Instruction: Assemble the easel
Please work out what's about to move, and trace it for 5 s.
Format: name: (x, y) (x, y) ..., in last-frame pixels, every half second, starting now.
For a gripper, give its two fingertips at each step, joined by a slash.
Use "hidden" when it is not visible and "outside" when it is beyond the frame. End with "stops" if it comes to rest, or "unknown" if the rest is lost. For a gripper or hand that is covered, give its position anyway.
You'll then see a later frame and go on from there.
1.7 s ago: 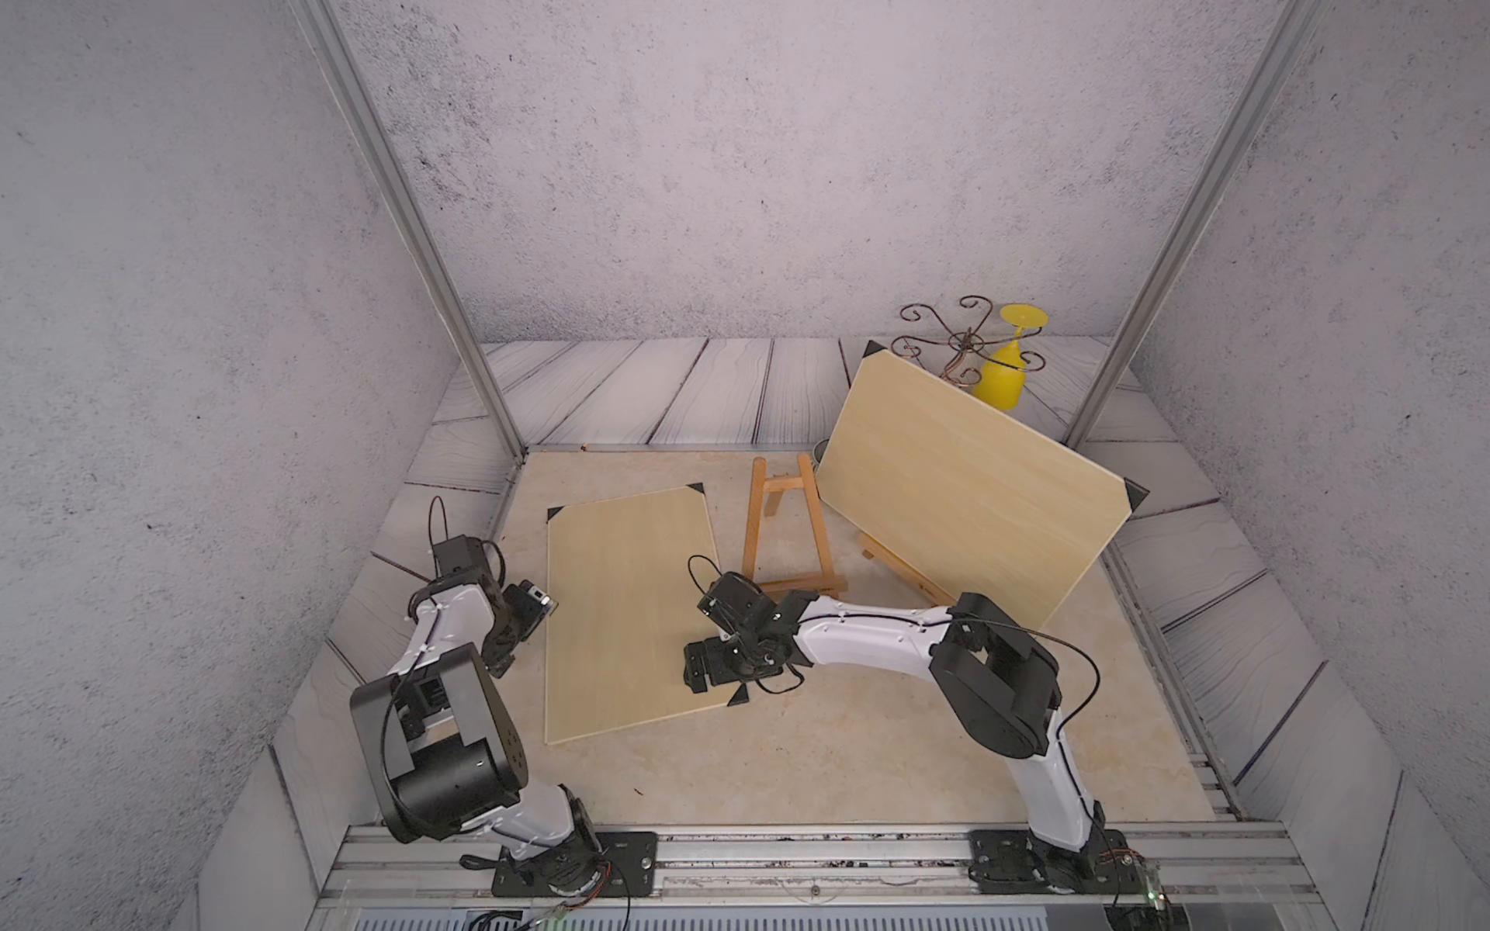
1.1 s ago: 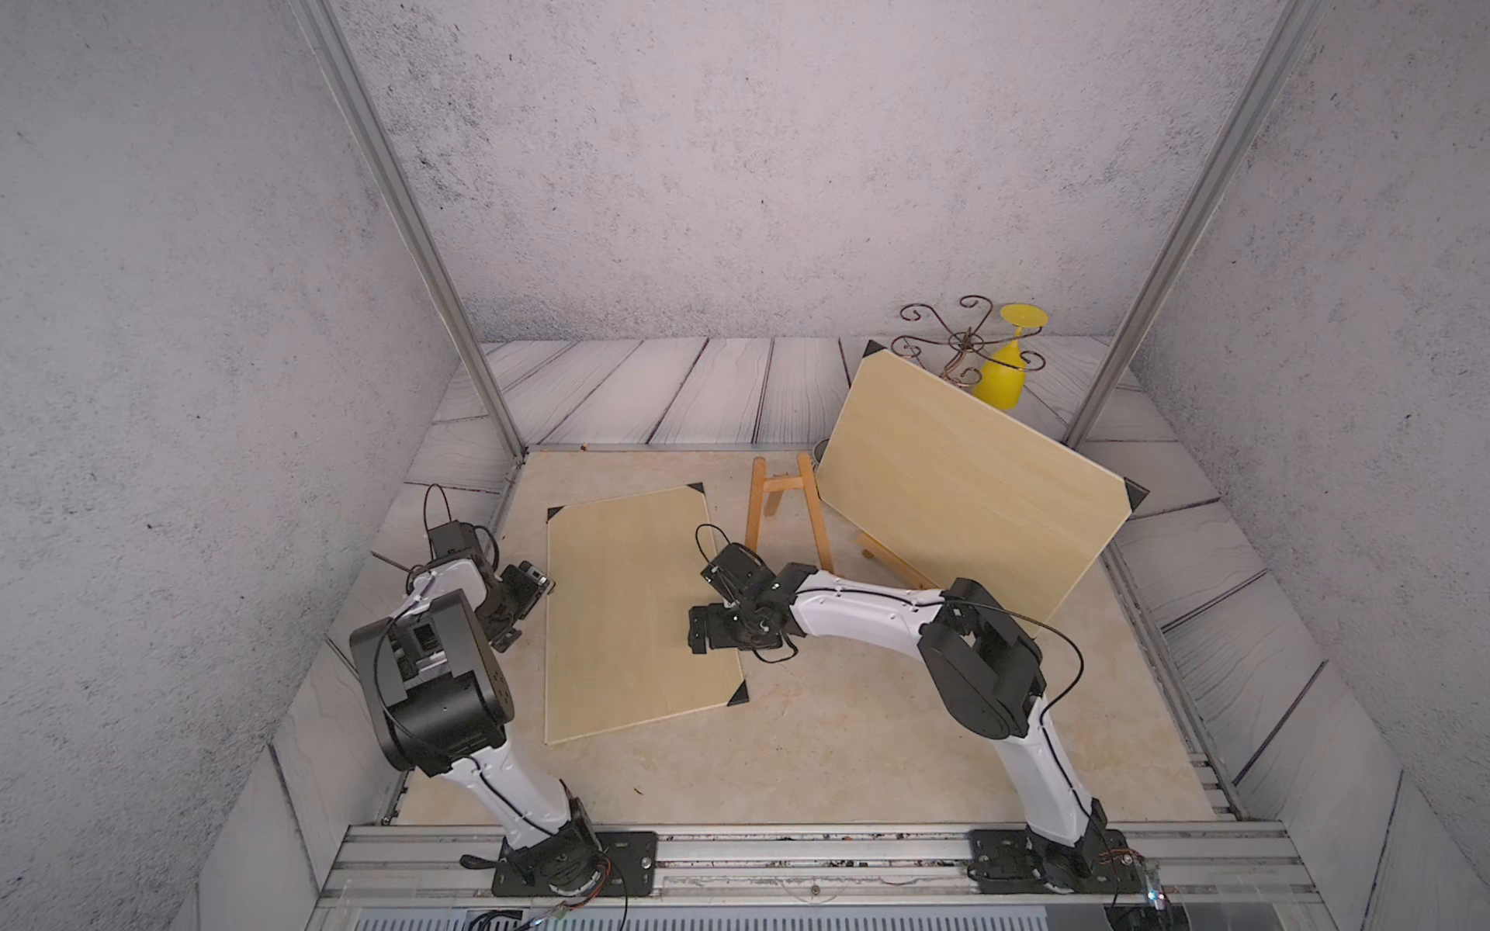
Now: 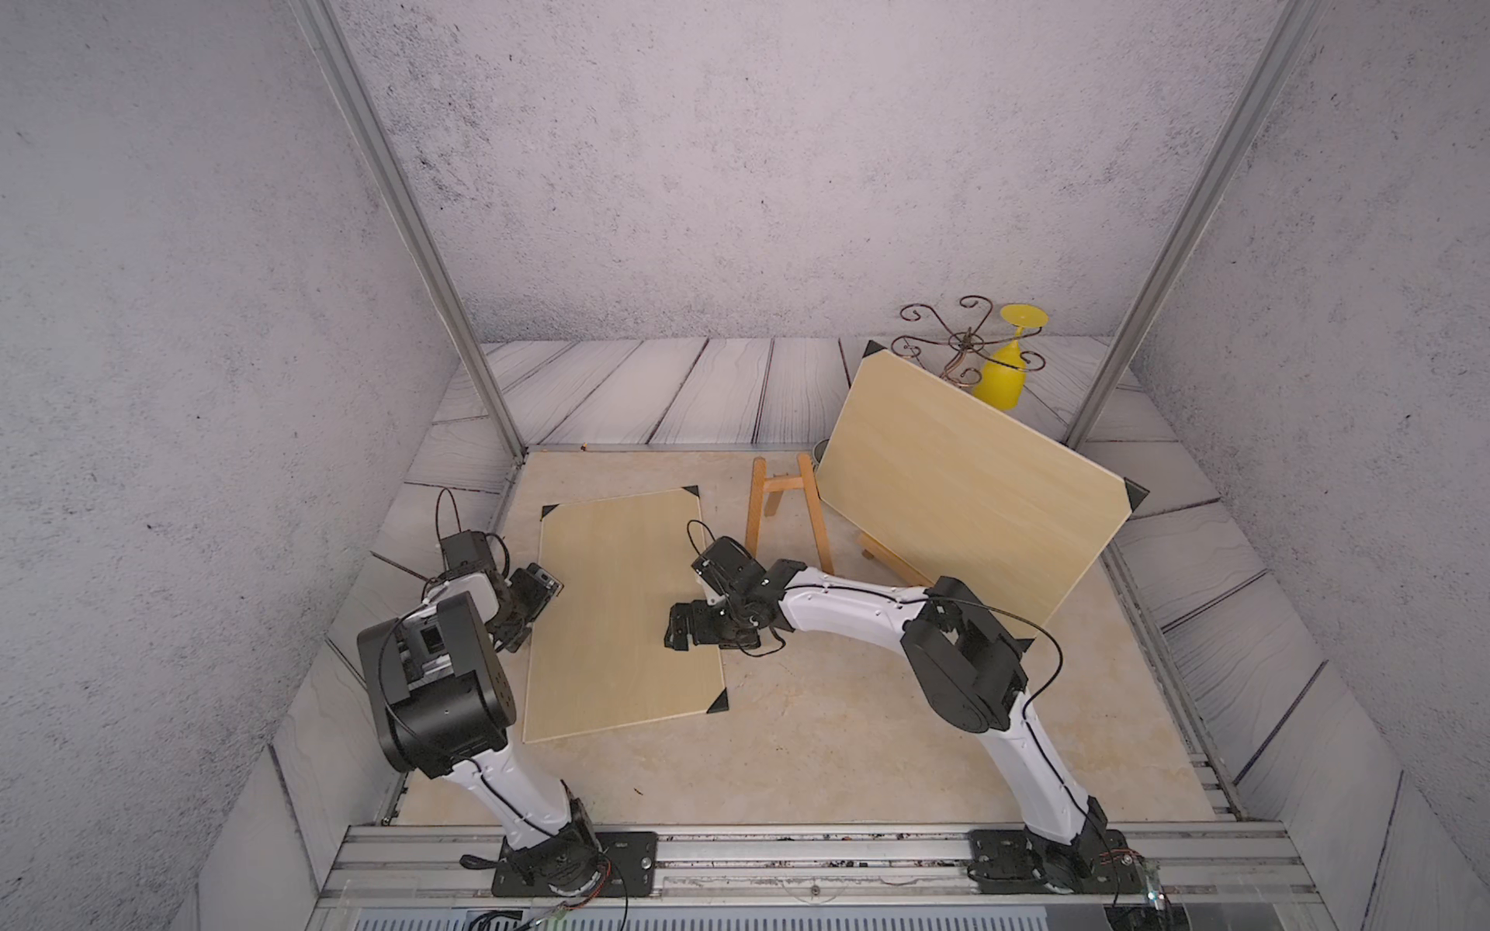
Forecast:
plywood board with black corners: (624, 605) (621, 605) (619, 605) (619, 605) (621, 609) (618, 614) (628, 624) (629, 625) (627, 624) (628, 620) (661, 626)
robot's left gripper: (532, 629)/(561, 590) (533, 630)/(564, 594) (530, 630)/(562, 594) (530, 630)/(562, 595) (533, 634)/(563, 598) (530, 636)/(558, 598) (537, 637)/(564, 600) (543, 646)/(569, 606) (541, 657)/(567, 616) (548, 674)/(573, 631) (525, 655)/(556, 610)
robot's right gripper: (665, 645)/(716, 644) (663, 640)/(713, 645) (663, 637)/(711, 646) (664, 638)/(715, 648) (666, 637)/(713, 651) (666, 642)/(705, 662) (659, 657)/(696, 677) (671, 661)/(700, 672) (681, 660)/(694, 663) (672, 639)/(678, 640) (692, 642)/(698, 642)

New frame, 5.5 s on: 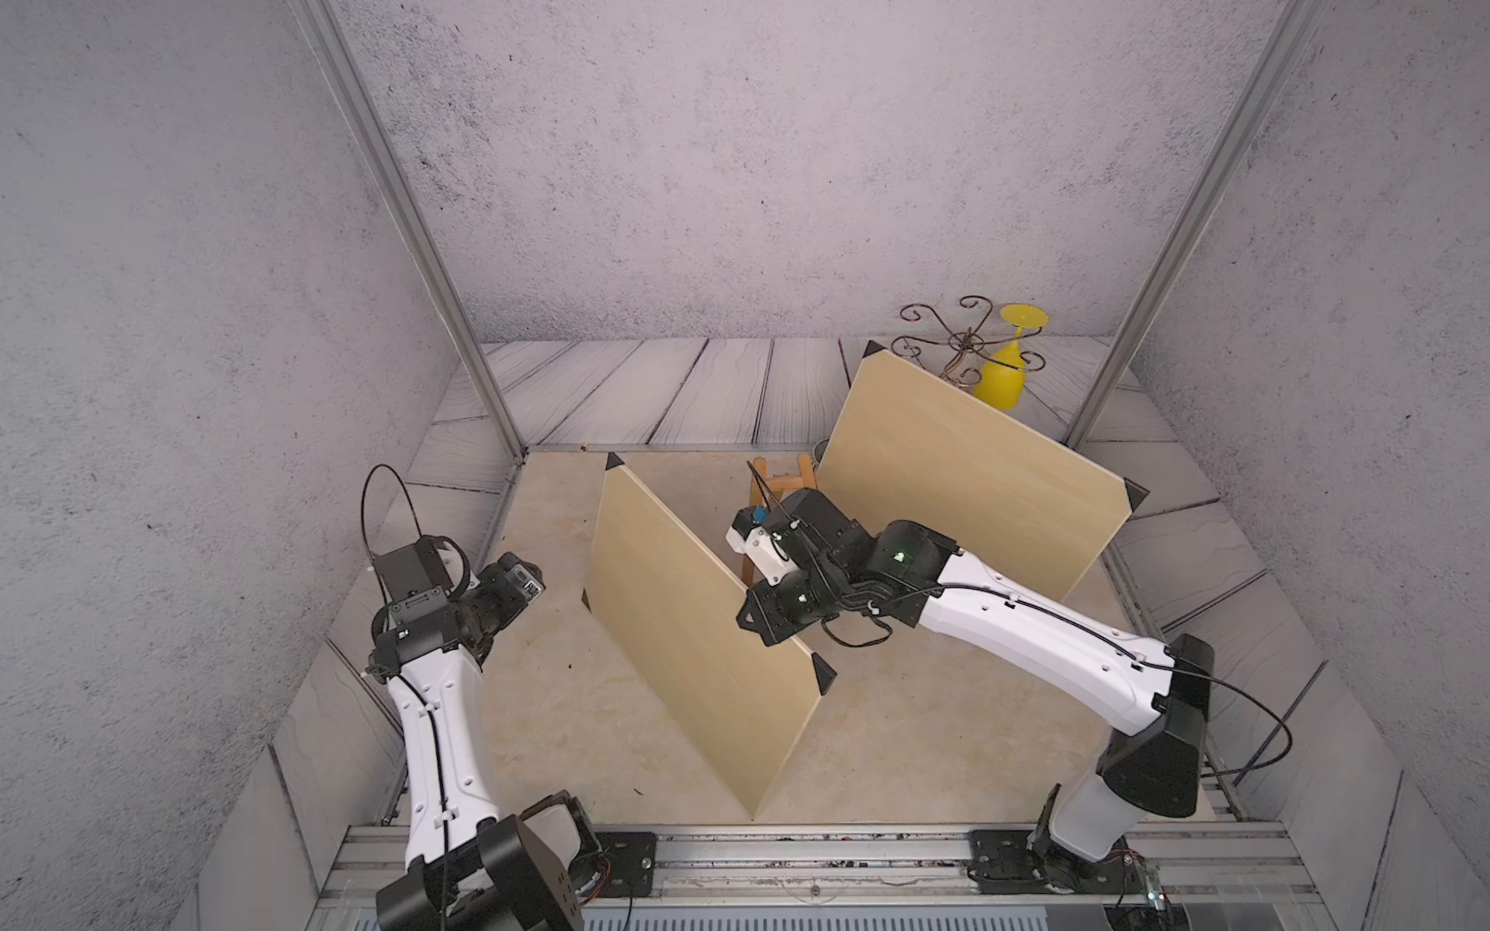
plywood board with black corners: (692, 631) (745, 621) (781, 617) (795, 618) (804, 616) (815, 620) (817, 625) (824, 635) (827, 629) (829, 624) (831, 617)
robot's left gripper: (499, 608)/(537, 570) (518, 554)/(559, 528) (573, 496)/(614, 498) (630, 504)/(657, 531) (652, 509)/(669, 542) (672, 500)/(685, 536) (698, 509)/(703, 539) (700, 531)/(700, 553) (696, 540)/(694, 557) (692, 545)/(691, 557) (696, 553)/(698, 566)
robot's right gripper: (740, 621)/(745, 618) (793, 617)/(797, 612) (838, 619)/(842, 614) (852, 615)/(857, 610) (861, 615)/(864, 609) (879, 619)/(882, 614) (881, 624)/(884, 618) (892, 630)/(895, 624) (897, 627)/(902, 617) (901, 610)/(916, 592) (900, 609)/(909, 593)

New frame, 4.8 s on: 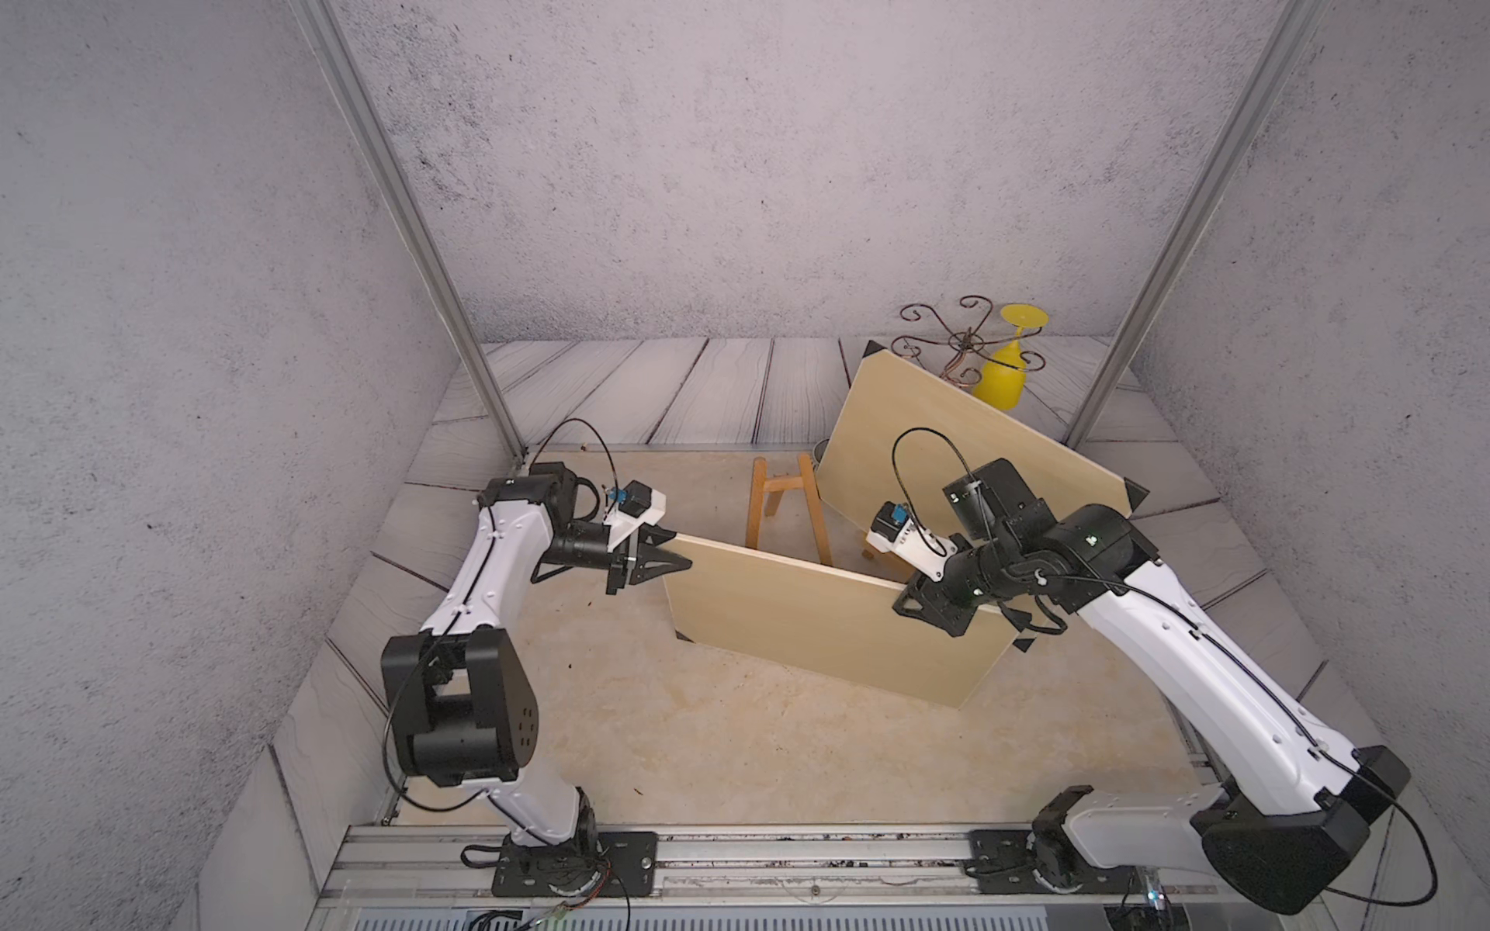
plywood board with black corners: (829, 621) (835, 607) (839, 591) (825, 563) (803, 536) (789, 525) (787, 521) (780, 510) (778, 517) (770, 509) (760, 502)
plywood board with black corners: (966, 491) (966, 491) (966, 491) (966, 491) (966, 491) (966, 491) (966, 491) (966, 491) (968, 489) (982, 476) (999, 461)
small wooden easel: (934, 521) (934, 521) (934, 521) hidden hidden (934, 521) (934, 521) (934, 521) (936, 519) (948, 505) (961, 489)
robot's left gripper: (692, 550)/(692, 561) (702, 538)/(704, 553) (699, 524)/(703, 540) (675, 498)/(681, 514) (661, 473)/(669, 489) (649, 460)/(659, 475) (647, 465)/(659, 479) (641, 451)/(654, 466) (636, 462)/(650, 475) (632, 476)/(646, 481) (642, 491)/(645, 493)
robot's right gripper: (894, 609)/(903, 593) (904, 596)/(911, 581) (909, 579)/(914, 566) (888, 539)/(892, 527) (871, 505)/(873, 494) (853, 484)/(855, 473) (850, 481)/(852, 470) (846, 470)/(848, 458) (836, 470)/(838, 458) (790, 434)/(792, 427) (767, 439)/(767, 438)

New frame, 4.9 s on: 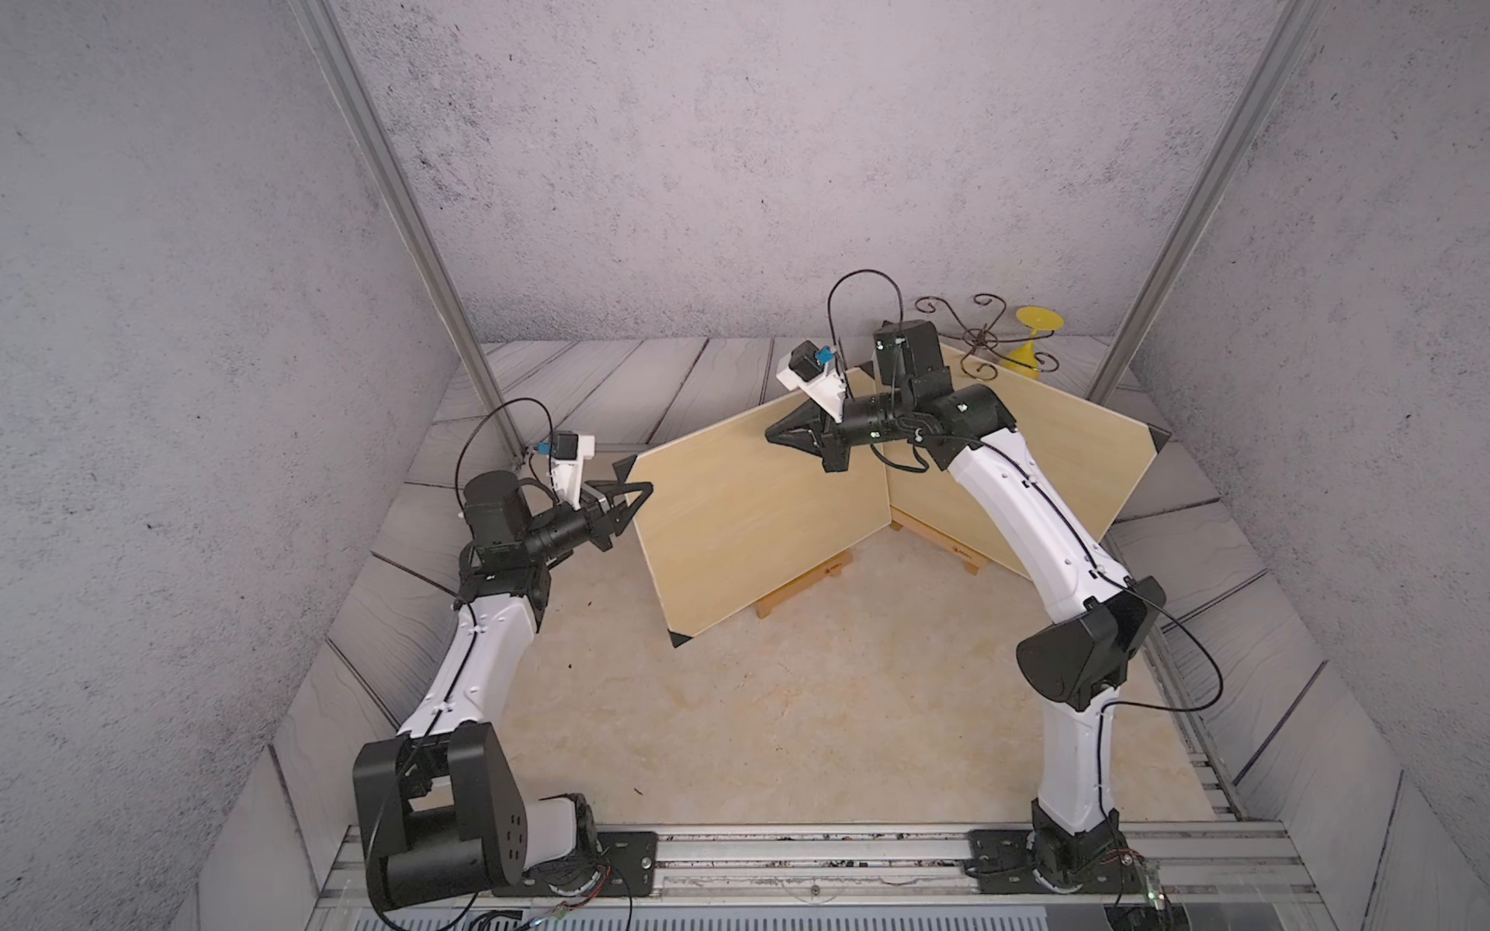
plywood board with black corners: (761, 500) (759, 503) (759, 500) (756, 497) (754, 493) (754, 493) (754, 493) (754, 491) (745, 488) (736, 486) (733, 484)
small wooden easel: (785, 521) (785, 521) (784, 521) (781, 519) (778, 519) (778, 519) (778, 519) (775, 517) (766, 516) (757, 514) (754, 514)
robot's left gripper: (644, 484)/(647, 485) (639, 503)/(642, 506) (637, 497)/(639, 500) (634, 495)/(636, 497) (615, 484)/(630, 494) (614, 480)/(634, 490) (618, 481)/(640, 489) (618, 484)/(640, 490) (604, 484)/(628, 487) stops
robot's right gripper: (765, 438)/(765, 437) (773, 432)/(774, 431) (782, 452)/(782, 451) (803, 475)/(812, 469) (828, 515)/(851, 514) (833, 540)/(860, 541) (824, 540)/(852, 540) (816, 559)/(845, 556) (802, 565)/(833, 560) (787, 572)/(819, 564) (782, 578)/(815, 568)

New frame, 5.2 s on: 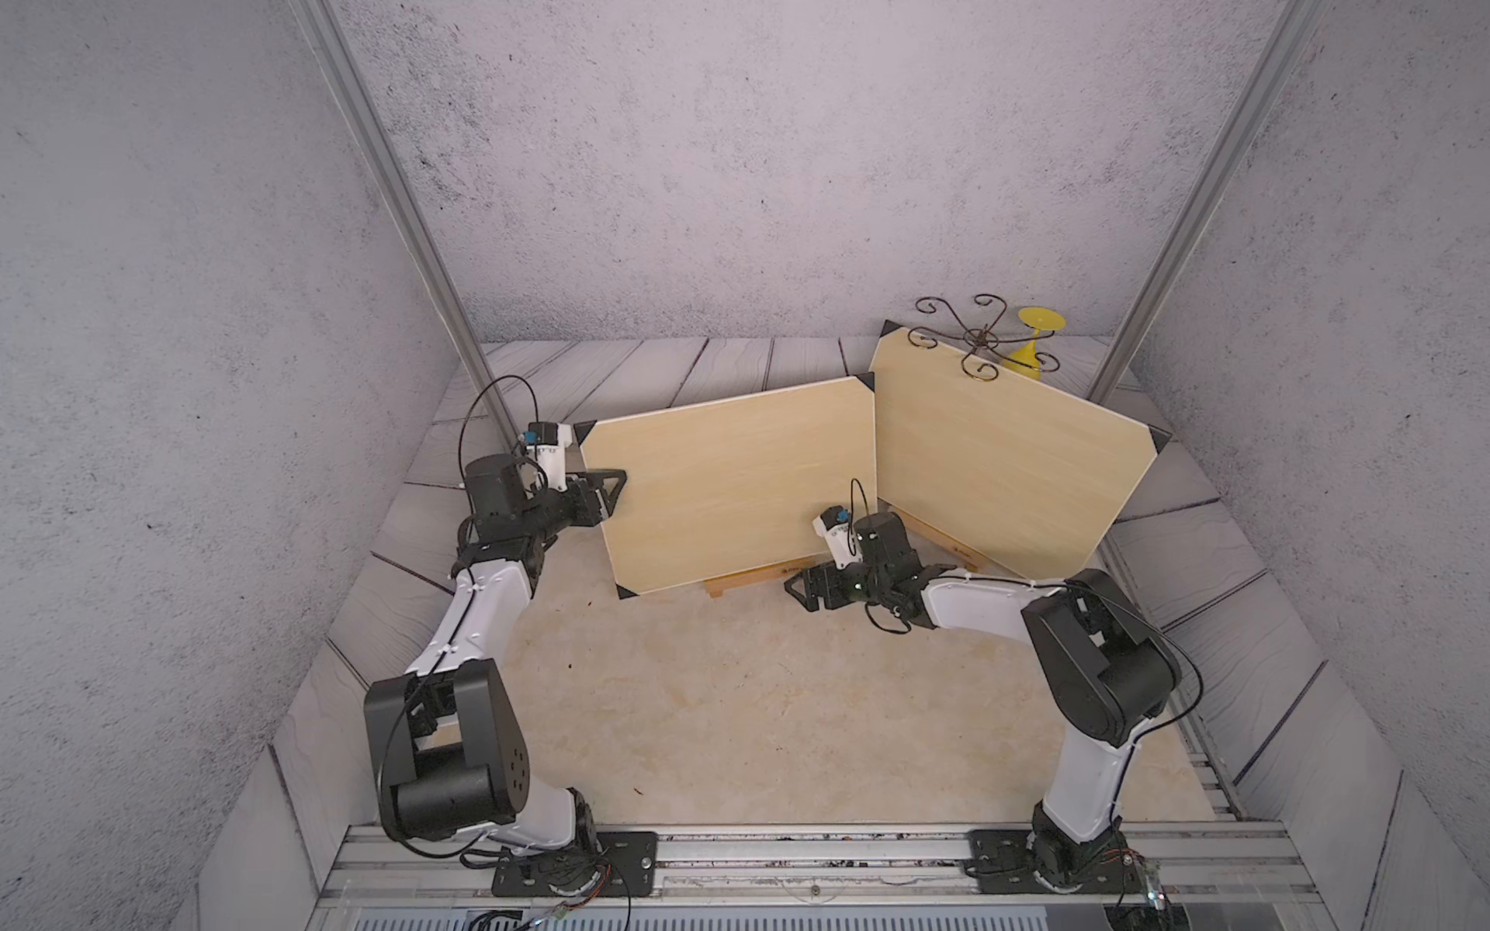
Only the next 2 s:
robot's left gripper: (597, 474)/(624, 474) (541, 532)/(593, 522) (553, 608)/(610, 596) (560, 576)/(616, 571) (563, 566)/(618, 561)
robot's right gripper: (787, 586)/(824, 574) (854, 556)/(909, 547) (972, 574)/(1037, 583) (1008, 584)/(1071, 600) (987, 561)/(1046, 570)

